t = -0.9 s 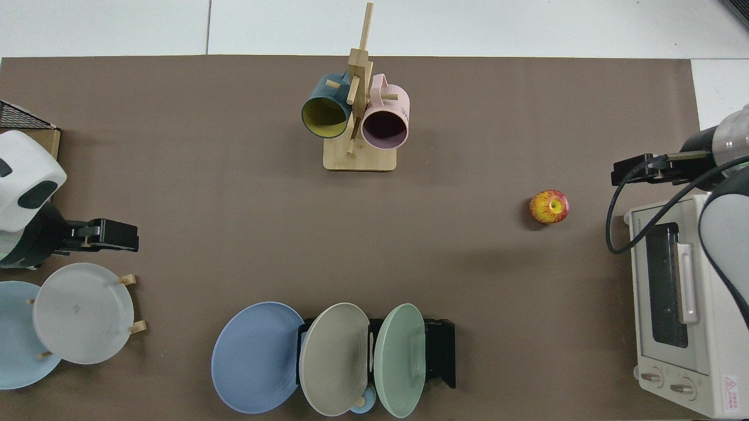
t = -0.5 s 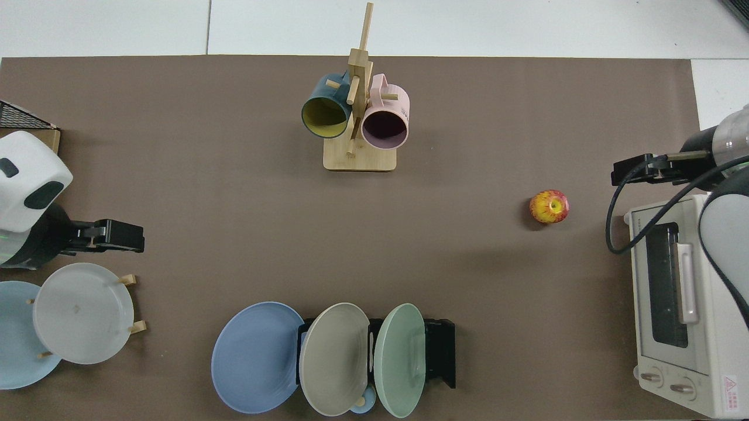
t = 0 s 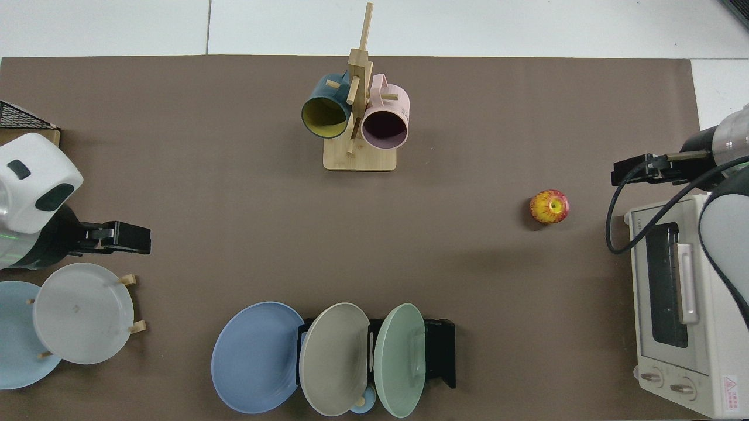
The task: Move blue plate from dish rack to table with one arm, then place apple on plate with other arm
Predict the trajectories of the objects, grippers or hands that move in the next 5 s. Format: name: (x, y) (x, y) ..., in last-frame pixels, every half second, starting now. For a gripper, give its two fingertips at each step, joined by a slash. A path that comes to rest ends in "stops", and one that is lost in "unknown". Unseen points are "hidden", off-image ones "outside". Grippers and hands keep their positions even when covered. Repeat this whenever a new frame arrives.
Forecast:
blue plate: (258, 357) (258, 357) (258, 357) (258, 357) (256, 354) (243, 339) (221, 278) (265, 212) (345, 214) (361, 231) (363, 235)
robot's left gripper: (168, 258)/(105, 257) (229, 346)/(168, 342) (243, 360)/(189, 359) (246, 364)/(208, 362) (223, 354)/(216, 353) (202, 346)/(199, 346) (150, 266)/(146, 266) (219, 223)/(217, 224) (309, 227)/(307, 228) (325, 247)/(323, 247) (326, 241)/(312, 246)
robot's right gripper: (674, 179)/(617, 180) (674, 179)/(617, 180) (674, 179)/(617, 180) (674, 179)/(617, 180) (674, 179)/(617, 180) (674, 179)/(617, 180) (682, 179)/(624, 179) (646, 177)/(593, 172) (588, 189)/(544, 187) (566, 202)/(526, 201) (555, 205)/(525, 204)

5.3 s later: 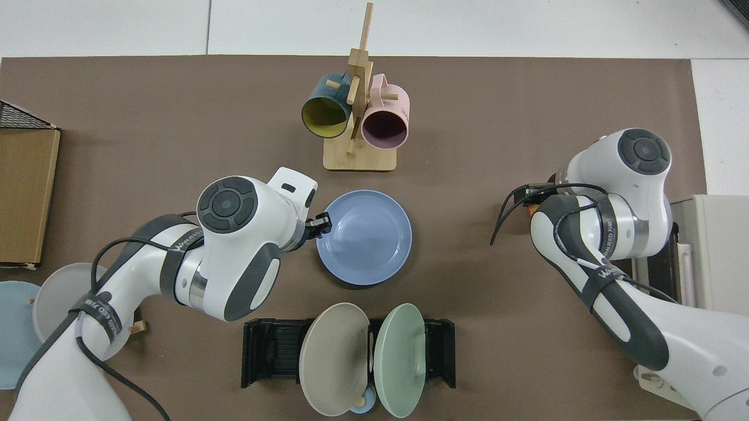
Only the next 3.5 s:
red-yellow apple: (549, 207) (561, 198) (473, 218) (386, 244) hidden hidden (365, 246) (365, 246)
robot's left gripper: (309, 229)/(273, 241) (238, 221)/(185, 232) (158, 216)/(96, 226) (106, 226)/(42, 233) (106, 227)/(42, 233) (107, 227)/(43, 233) (107, 224)/(43, 230) (106, 219)/(42, 225)
robot's right gripper: (563, 198)/(531, 197) (594, 187)/(557, 186) (477, 214)/(440, 212) (394, 240)/(360, 233) (380, 244)/(350, 238) (387, 239)/(346, 231) (420, 205)/(373, 199) (550, 158)/(499, 165)

